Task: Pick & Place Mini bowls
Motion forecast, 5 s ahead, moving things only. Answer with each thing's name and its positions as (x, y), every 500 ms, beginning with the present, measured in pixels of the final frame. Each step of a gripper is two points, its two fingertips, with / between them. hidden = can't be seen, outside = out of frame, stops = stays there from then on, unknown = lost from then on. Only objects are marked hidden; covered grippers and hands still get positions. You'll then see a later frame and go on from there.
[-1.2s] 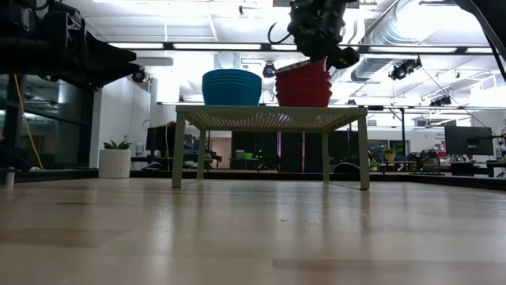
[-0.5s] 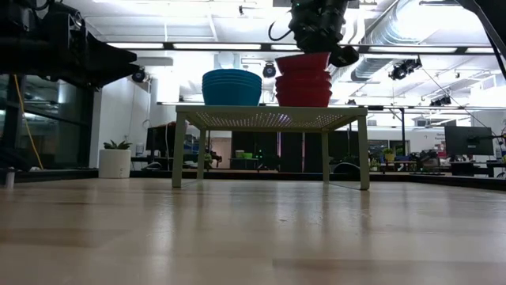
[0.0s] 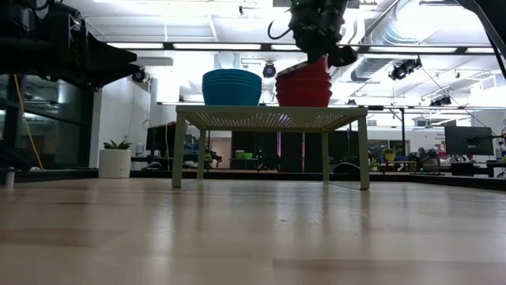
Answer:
robot's right gripper: (313, 72)/(319, 78) (314, 65)/(321, 71) (318, 66)/(323, 70) (319, 34)/(319, 34) (310, 15)/(310, 15) (327, 21)/(327, 21) (318, 41)/(318, 41) (302, 70)/(302, 70) (304, 66)/(304, 66) (318, 37)/(318, 37) (355, 49)/(355, 49)

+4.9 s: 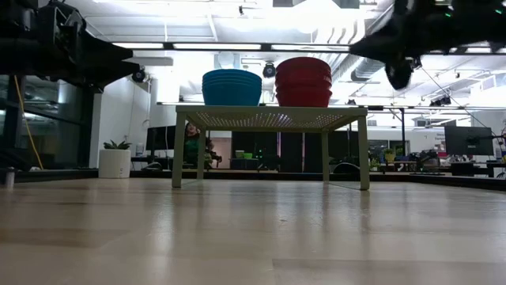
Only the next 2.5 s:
robot's right gripper: (346, 47)/(346, 47) (381, 57)/(381, 57) (398, 68)/(398, 68) stops

